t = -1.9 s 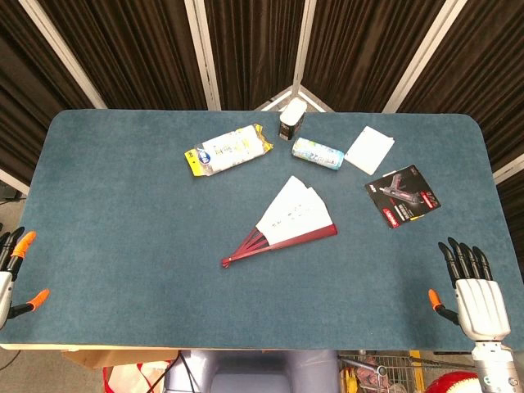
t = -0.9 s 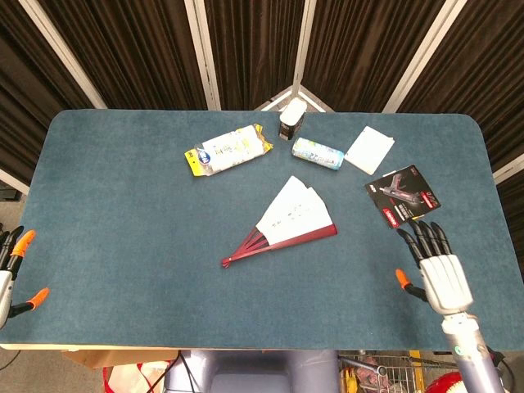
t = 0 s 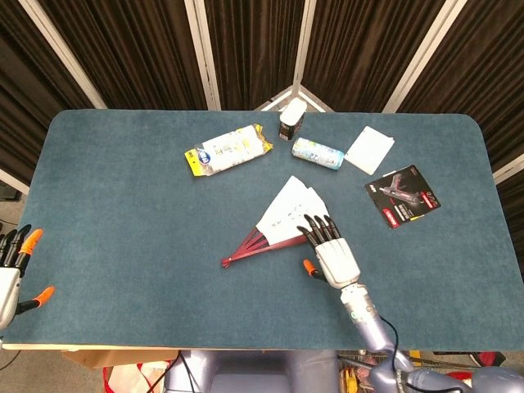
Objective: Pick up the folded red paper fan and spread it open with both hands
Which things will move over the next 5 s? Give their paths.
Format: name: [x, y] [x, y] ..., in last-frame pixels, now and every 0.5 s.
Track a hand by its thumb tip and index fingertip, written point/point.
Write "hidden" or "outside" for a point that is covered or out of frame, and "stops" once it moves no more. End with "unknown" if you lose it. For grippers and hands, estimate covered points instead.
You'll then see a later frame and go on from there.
red and white folding paper fan: [288, 220] [288, 220] [288, 220] [288, 220] [288, 220] [287, 220] [287, 220] [288, 221] [289, 220] [287, 213] [283, 210]
right robot hand: [305, 261]/[298, 227] [284, 259]/[278, 225] [274, 257]/[268, 223] [273, 253]/[266, 222] [269, 250]/[264, 228] [267, 253]/[262, 235] [263, 254]/[259, 238] [262, 254]/[259, 242] [262, 250]/[259, 241] [256, 237]/[253, 227] [255, 219]/[253, 210]

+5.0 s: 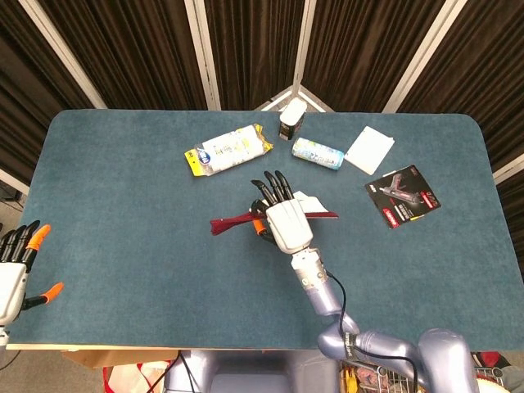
red and white folding paper fan: [283, 210] [256, 202] [247, 195] [246, 191] [240, 186] [237, 183] [235, 183] [235, 184] [237, 182] [238, 176] [243, 171]
left robot hand: [62, 284]/[49, 225] [88, 258]/[78, 197] [140, 230]/[140, 185] [183, 220]/[184, 189] [209, 216]/[209, 189] [219, 208]/[218, 184] [220, 203]/[218, 185] [212, 197]/[212, 186] [193, 187]/[195, 180] [173, 175]/[175, 168] [160, 169]/[162, 162]
right robot hand: [255, 219]/[253, 210] [257, 193]/[255, 184] [255, 183]/[254, 174] [255, 178]/[254, 169] [253, 172]/[251, 163] [250, 168]/[248, 159] [248, 167]/[246, 158] [259, 169]/[257, 160] [287, 173]/[285, 165] [311, 175]/[309, 167] [329, 179]/[328, 172]

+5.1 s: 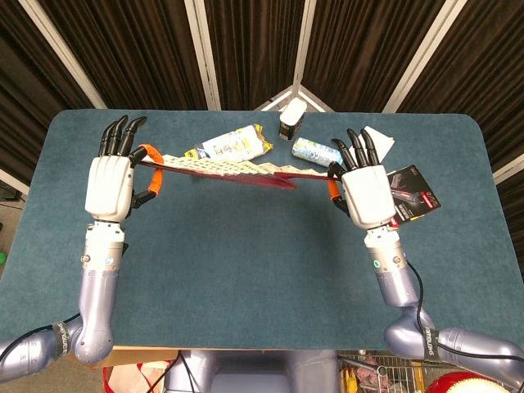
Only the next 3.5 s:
red and white folding paper fan: [244, 171] [248, 183] [254, 194] [289, 214] [298, 224] [304, 232] [304, 239] [304, 239]
left robot hand: [159, 170]/[161, 162] [166, 179]/[169, 172] [170, 188]/[173, 182] [167, 198]/[165, 163] [161, 201]/[153, 149] [155, 202]/[146, 148] [140, 213]/[131, 157] [123, 229]/[113, 172]
right robot hand: [331, 180]/[330, 174] [337, 193]/[337, 187] [342, 205]/[342, 198] [346, 216]/[337, 182] [347, 234]/[332, 181] [359, 250]/[338, 197] [366, 264]/[346, 212] [376, 267]/[363, 211]

